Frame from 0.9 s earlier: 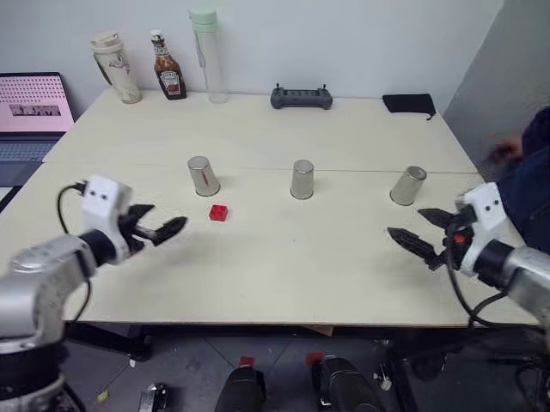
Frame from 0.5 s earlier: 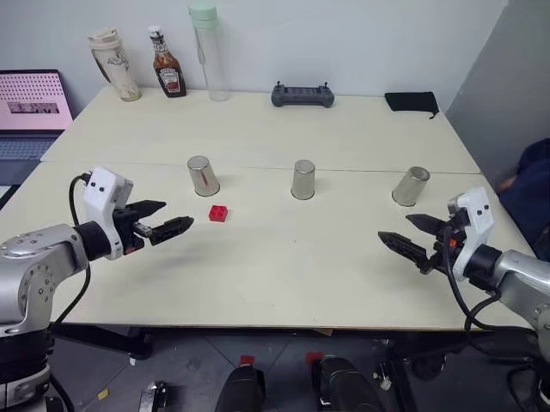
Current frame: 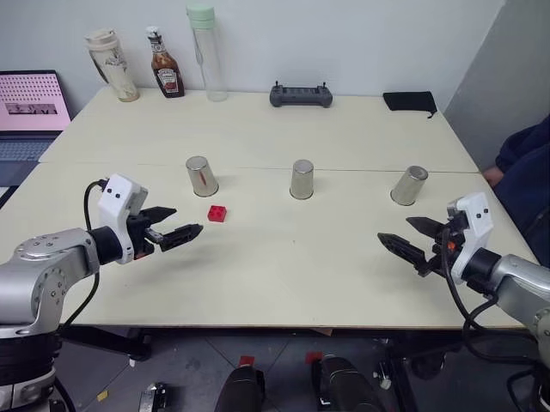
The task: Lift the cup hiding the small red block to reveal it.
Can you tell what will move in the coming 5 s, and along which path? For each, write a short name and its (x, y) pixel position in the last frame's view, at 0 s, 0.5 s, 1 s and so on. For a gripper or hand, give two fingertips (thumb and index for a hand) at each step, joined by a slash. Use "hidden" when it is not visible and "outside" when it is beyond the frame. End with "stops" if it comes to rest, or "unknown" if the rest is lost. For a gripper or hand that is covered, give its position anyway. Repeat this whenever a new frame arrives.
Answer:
steel cup: (203, 176) (203, 176) (206, 185) (210, 195) (212, 191) (211, 183) hidden (296, 187) stops
steel cup: (302, 179) (302, 179) (302, 179) (302, 179) (302, 179) (274, 179) (206, 179) stops
left gripper: (177, 210)/(204, 227) (178, 209)/(205, 225) (179, 212)/(205, 228) (180, 215)/(205, 232) (182, 211)/(207, 228) (184, 208)/(208, 226) (184, 206)/(208, 223) (198, 210)/(221, 230) (233, 212)/(258, 234) (238, 215)/(263, 241) (242, 211)/(266, 237)
right gripper: (376, 233)/(406, 219) (378, 235)/(407, 221) (376, 236)/(405, 221) (375, 237)/(402, 221) (374, 236)/(403, 221) (374, 234)/(403, 219) (375, 233)/(404, 217) (352, 237)/(380, 220) (308, 211)/(335, 194) (286, 199)/(310, 182) (281, 189)/(303, 176)
hand on the left: (492, 183)/(484, 179) (498, 154)/(492, 162) (361, 180)/(344, 184) (225, 206)/(196, 206) (227, 205)/(200, 200) (225, 197)/(200, 191) outside (333, 179)/(287, 155) outside outside outside
hand on the right: outside outside outside outside (301, 165)/(277, 166) (278, 171)/(255, 176) (220, 179)/(187, 188) (355, 32)/(335, 45) outside outside outside

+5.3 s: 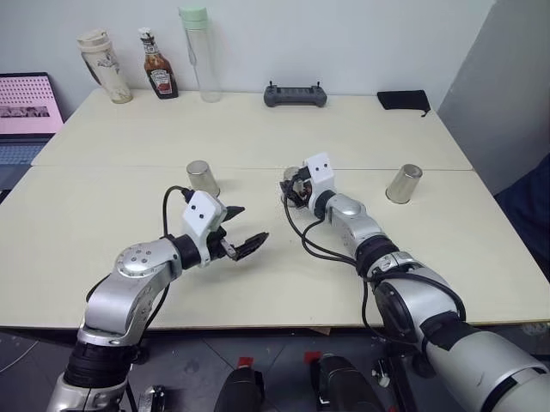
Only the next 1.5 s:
steel cup: (293, 186) (309, 190) (327, 195) (339, 197)
left gripper: (245, 208)/(269, 233) (245, 212)/(268, 238) (245, 216)/(267, 243) (244, 221)/(266, 246)
right gripper: (280, 183)/(301, 173) (294, 189)/(317, 178) (311, 197)/(335, 185) (320, 203)/(348, 190)

